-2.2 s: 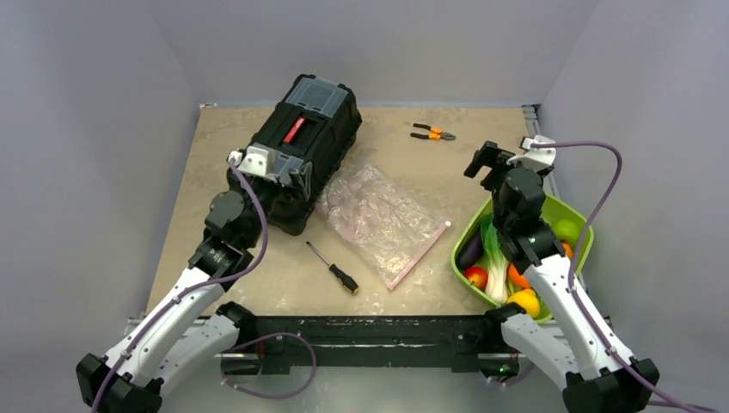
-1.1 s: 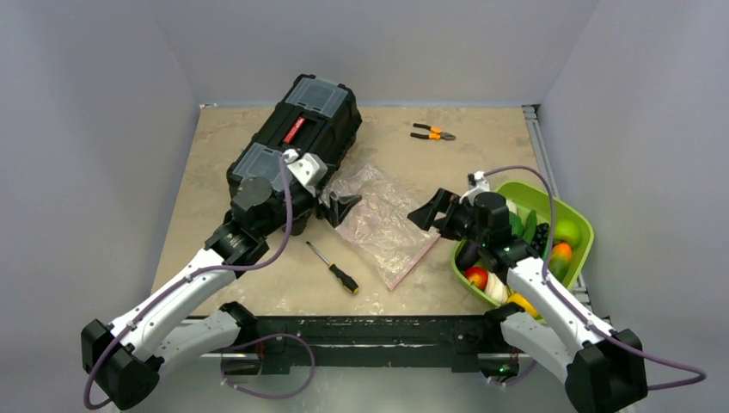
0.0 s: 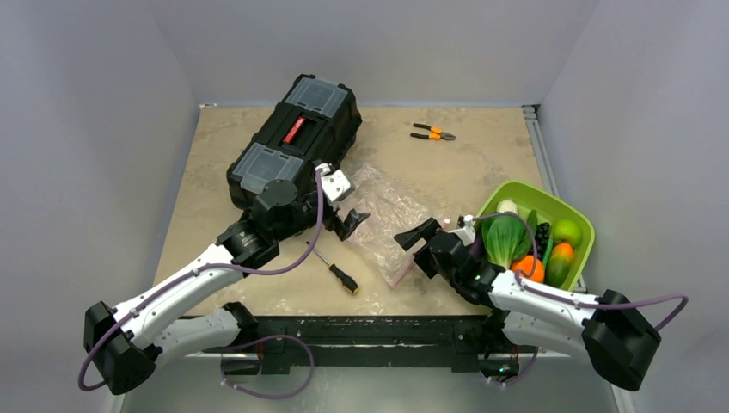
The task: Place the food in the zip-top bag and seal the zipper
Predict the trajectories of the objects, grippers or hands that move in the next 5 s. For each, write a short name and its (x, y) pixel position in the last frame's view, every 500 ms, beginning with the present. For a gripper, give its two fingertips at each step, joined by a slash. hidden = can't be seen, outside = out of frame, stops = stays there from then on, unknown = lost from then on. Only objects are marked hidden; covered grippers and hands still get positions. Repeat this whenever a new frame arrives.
clear zip-top bag: (382, 222) (387, 211) (407, 188) (493, 138) (393, 213) (389, 203) (393, 198) (398, 186) (392, 191) (371, 221) (360, 228)
robot's left gripper: (347, 182)/(368, 212) (348, 182)/(369, 212) (326, 168)/(356, 192) (288, 157)/(325, 166) (279, 160)/(314, 166) (321, 171)/(347, 181) (336, 172)/(358, 178) (340, 186)/(360, 193) (318, 171)/(342, 184) (351, 173)/(371, 187) (361, 200)/(378, 210)
robot's right gripper: (397, 236)/(411, 254) (407, 245)/(409, 247) (423, 193)/(423, 193) (454, 136)/(454, 136) (371, 243)/(371, 243) (360, 226)/(360, 226) (368, 224)/(368, 224) (383, 209)/(383, 209) (409, 188)/(409, 188) (409, 231)/(409, 231) (383, 235)/(383, 235)

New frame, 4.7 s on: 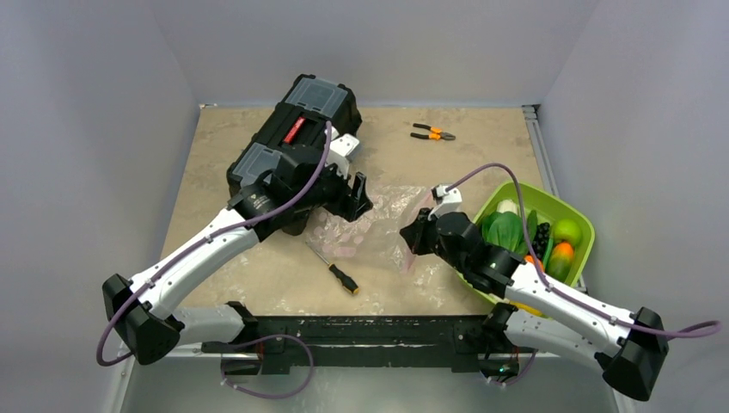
clear zip-top bag: (369, 225) (354, 230) (350, 230) (350, 231) (350, 228) (353, 225) (354, 224) (354, 223) (363, 216) (362, 218) (354, 225)
robot's left gripper: (353, 191)/(371, 204) (362, 203)/(382, 214) (361, 197)/(382, 208) (378, 216)/(391, 224) (375, 212)/(375, 212) (369, 206)/(369, 206) (371, 209)/(371, 209) (359, 206)/(366, 211) (347, 195)/(347, 195) (356, 202)/(356, 202) (358, 207)/(358, 207)
robot's right gripper: (402, 231)/(402, 231) (376, 231)/(376, 231) (364, 235)/(364, 235) (363, 235)/(363, 235) (372, 233)/(384, 227) (393, 226)/(421, 220) (388, 224)/(391, 224) (389, 218)/(389, 218) (412, 210)/(412, 210) (405, 217)/(409, 217) (413, 211)/(443, 210)

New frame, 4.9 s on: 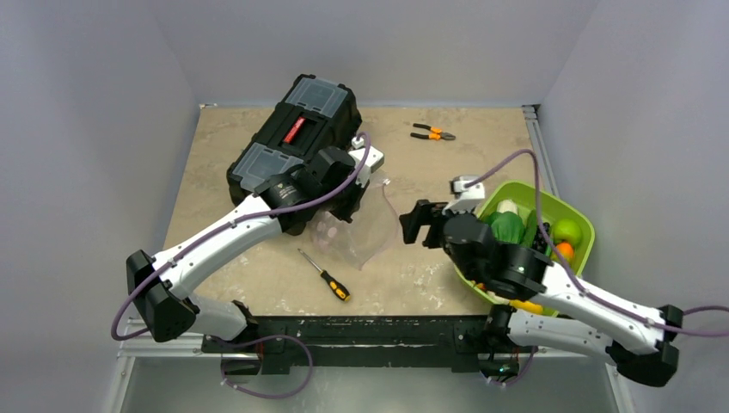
clear zip-top bag: (354, 225) (353, 225) (353, 225) (352, 225) (352, 225) (354, 223) (353, 221) (353, 220) (356, 218) (365, 217) (376, 219)
green and white bok choy: (500, 256) (500, 256) (500, 256) (501, 255) (500, 250) (491, 203) (429, 175) (379, 191) (365, 210) (368, 213) (373, 220)
robot's left gripper: (358, 207)/(358, 207) (360, 208)/(360, 208) (360, 208)/(360, 208) (360, 208)/(360, 208) (360, 208)/(360, 208) (362, 205)/(362, 205) (367, 209)/(367, 209) (369, 210)/(369, 210) (367, 204)/(367, 204) (379, 206)/(379, 206) (384, 209)/(384, 209)
robot's right gripper: (404, 215)/(433, 214) (465, 207)/(495, 223) (492, 208)/(520, 231) (492, 220)/(518, 241) (507, 227)/(510, 229) (508, 181)/(509, 182) (439, 143)/(439, 142) (359, 195)/(359, 194) (367, 204)/(368, 203) stops

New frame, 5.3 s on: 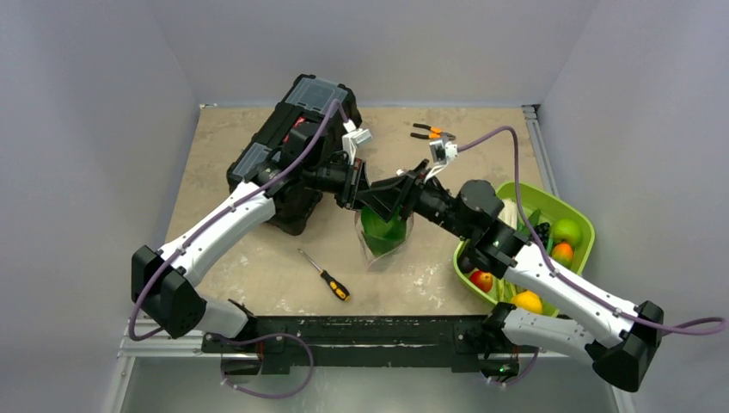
clear zip-top bag: (382, 220) (379, 221) (376, 221) (374, 220) (363, 215) (364, 214) stops
green and white bok choy: (383, 229) (378, 244) (374, 244) (370, 244) (358, 235) (360, 236) (361, 236) (362, 237) (361, 237) (359, 236) (361, 231)
robot's left gripper: (384, 210)/(384, 210) (381, 210)/(381, 210) (379, 208)/(379, 208) (377, 206)/(377, 206) (365, 195)/(365, 195) (365, 198)/(365, 198) (365, 198)/(365, 198) (364, 198)/(364, 198) (364, 198)/(364, 198) (362, 197)/(362, 197) (345, 187)/(354, 192)
robot's right gripper: (361, 193)/(372, 185) (370, 186)/(390, 178) (379, 225)/(400, 217) (380, 225)/(382, 224) (381, 214)/(398, 209) (413, 204)/(435, 205) (400, 211)/(426, 208) (356, 211)/(374, 206) (375, 198)/(393, 194) (372, 192)/(373, 192) (376, 187)/(376, 187)

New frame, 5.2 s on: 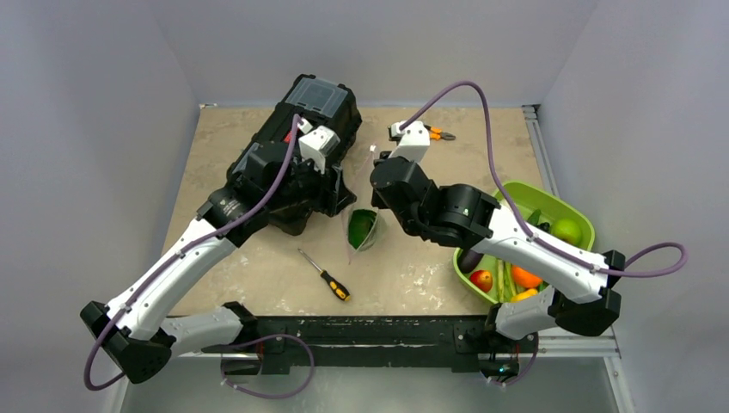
clear zip-top bag: (363, 208) (368, 204) (367, 202) (337, 205) (353, 207) (357, 212) (365, 208) (379, 207) (377, 209) (369, 208) (363, 206)
green and white bok choy: (362, 228) (369, 221) (368, 220) (321, 225) (346, 221) (355, 218) (366, 215) (382, 218) (380, 223) (374, 222) (371, 221)
robot's left gripper: (339, 186)/(355, 196) (328, 203)/(345, 213) (334, 220)/(336, 221) (319, 208)/(319, 208) (353, 213)/(353, 213) (359, 207)/(359, 207) (352, 197)/(352, 197) (361, 210)/(365, 212) (354, 177)/(367, 186) (356, 186)/(356, 186) (345, 184)/(345, 184)
robot's right gripper: (377, 177)/(377, 177) (377, 176)/(377, 176) (379, 175)/(379, 175) (386, 182)/(386, 182) (401, 181)/(401, 181) (406, 186)/(406, 186) (412, 173)/(412, 173) (403, 173)/(403, 173) (401, 171)/(401, 171) (400, 171)/(412, 171) (453, 170)/(476, 175)

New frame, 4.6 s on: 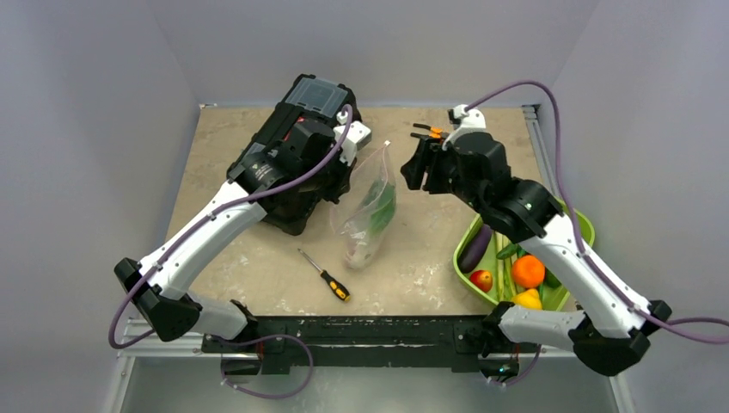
red apple: (482, 281) (482, 281) (482, 281) (482, 281) (478, 277) (479, 273) (468, 241) (398, 191) (364, 192) (360, 196) (360, 200)
robot's right gripper: (407, 167)/(426, 167) (460, 185)/(482, 193) (478, 229)/(496, 243) (478, 258)/(498, 276) (476, 269)/(487, 277) (479, 271)/(485, 275) (485, 234)/(490, 239) (412, 192)/(415, 192) (370, 190)/(374, 189) (373, 192)/(379, 192) (362, 200)/(381, 197)

